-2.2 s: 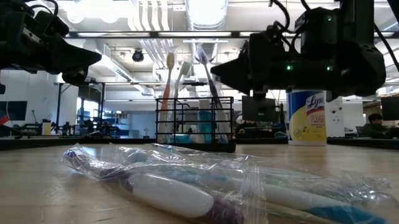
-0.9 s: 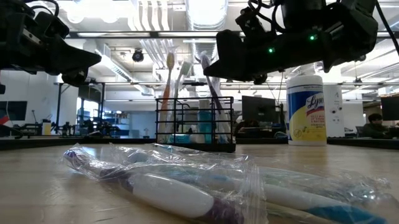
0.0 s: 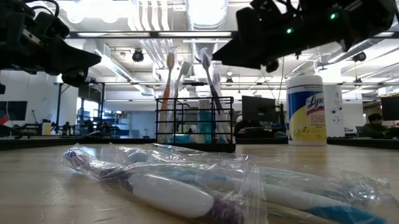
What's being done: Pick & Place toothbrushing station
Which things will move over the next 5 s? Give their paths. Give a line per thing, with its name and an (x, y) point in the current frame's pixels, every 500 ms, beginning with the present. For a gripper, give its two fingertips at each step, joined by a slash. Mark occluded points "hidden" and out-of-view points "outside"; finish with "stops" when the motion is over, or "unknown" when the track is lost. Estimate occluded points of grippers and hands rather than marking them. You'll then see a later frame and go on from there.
robot's left gripper: (98, 64)/(97, 63) (97, 65)/(97, 64) (97, 65)/(97, 65) (98, 68)/(98, 68) (99, 72)/(99, 71) (99, 69)/(99, 69) (99, 69)/(99, 69) stops
robot's right gripper: (213, 57)/(222, 62) (256, 0)/(255, 10) outside outside/(313, 2) outside/(326, 4) outside outside outside (205, 49)/(212, 62) (202, 130)/(212, 134) (213, 171)/(222, 170)

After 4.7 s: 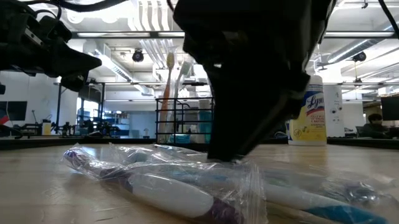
wrapped blue toothbrush: (240, 169) (247, 165) hidden hidden (253, 14) (225, 24) (205, 18) (198, 17) (195, 19) (195, 19) (189, 17)
wrapped green toothbrush: (231, 176) (223, 176) (218, 175) stops
wrapped purple toothbrush: (159, 189) (153, 190) (146, 190) (142, 191) stops
robot's left gripper: (98, 66)/(97, 66) (98, 66)/(97, 66) (97, 66)/(97, 65) (94, 50)/(93, 49) (96, 35)/(95, 35) (102, 28)/(102, 28) (125, 5)/outside outside outside outside outside
robot's right gripper: (211, 168)/(221, 167) (217, 171)/(221, 170) (206, 107)/(206, 107) outside outside (214, 8)/(214, 9) outside outside outside stops

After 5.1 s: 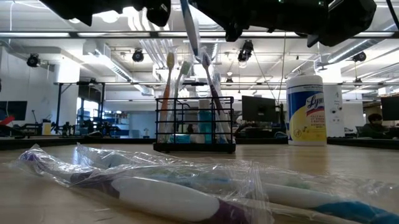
wrapped blue toothbrush: (188, 17) (167, 15) (150, 9) (144, 15) (145, 24) (153, 46) (163, 65) (170, 86) (173, 100) stops
robot's left gripper: outside outside outside outside outside (152, 28)/(152, 28) (164, 41)/(163, 41) (175, 67)/(175, 66) (180, 82)/(180, 82) (179, 78)/(178, 76) (179, 77)/(177, 72)
robot's right gripper: outside/(189, 0) outside outside outside (257, 0)/(254, 5) (252, 27)/(250, 31) (246, 26)/(244, 30) stops

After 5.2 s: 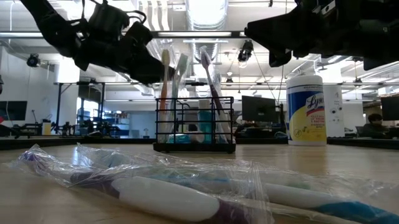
wrapped green toothbrush: (215, 174) (215, 174) (215, 174) (215, 174) (215, 174) (215, 174) (215, 174) (215, 174) (215, 174) (218, 173) (221, 165)
robot's left gripper: (176, 72)/(173, 68) (160, 50)/(155, 43) (133, 14)/(123, 3) (97, 5)/(97, 5) (88, 29)/(87, 28) (88, 36)/(87, 35) (88, 35)/(87, 34) stops
robot's right gripper: (246, 28)/(244, 31) outside outside (260, 24)/(257, 29) (239, 27)/(235, 33) (230, 63)/(230, 64) (206, 57)/(208, 65) (193, 116)/(202, 122) (204, 149)/(215, 152) (227, 175)/(235, 171) (248, 186)/(250, 184)

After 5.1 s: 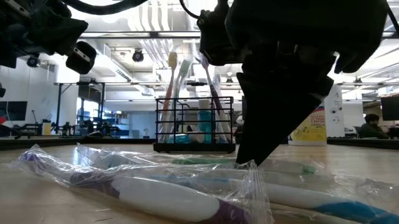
wrapped green toothbrush: (221, 164) (214, 73) (215, 17) (231, 13) (238, 10) (216, 14) (215, 15) (215, 14) (210, 11) (201, 5) (146, 12)
robot's left gripper: (89, 32)/(89, 32) (90, 32)/(89, 31) (84, 20)/(83, 19) (95, 11)/(92, 8) (143, 13)/outside outside outside outside outside outside outside
robot's right gripper: (246, 180)/(247, 180) (219, 78)/(220, 79) (225, 13)/(225, 14) (236, 8)/(236, 9) (228, 8)/(228, 9) (210, 11)/(210, 12) (209, 14)/(209, 14) (209, 14)/(209, 15) (209, 13)/(209, 14) outside outside

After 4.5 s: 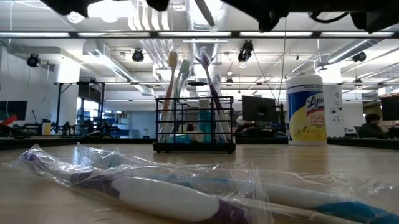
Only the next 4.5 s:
wrapped green toothbrush: (201, 5) (146, 12) (125, 26) (138, 39) (159, 60) (169, 90) (168, 95) (166, 97) stops
robot's left gripper: outside outside outside (144, 17)/(143, 17) (167, 42)/(166, 41) (176, 76)/(176, 76) (178, 83)/(177, 82) (173, 70)/(169, 66) (170, 61)/(165, 54) (146, 23)/(137, 12)
robot's right gripper: outside outside outside (323, 5)/(323, 5) (319, 17)/(319, 18) (318, 21)/(318, 21) stops

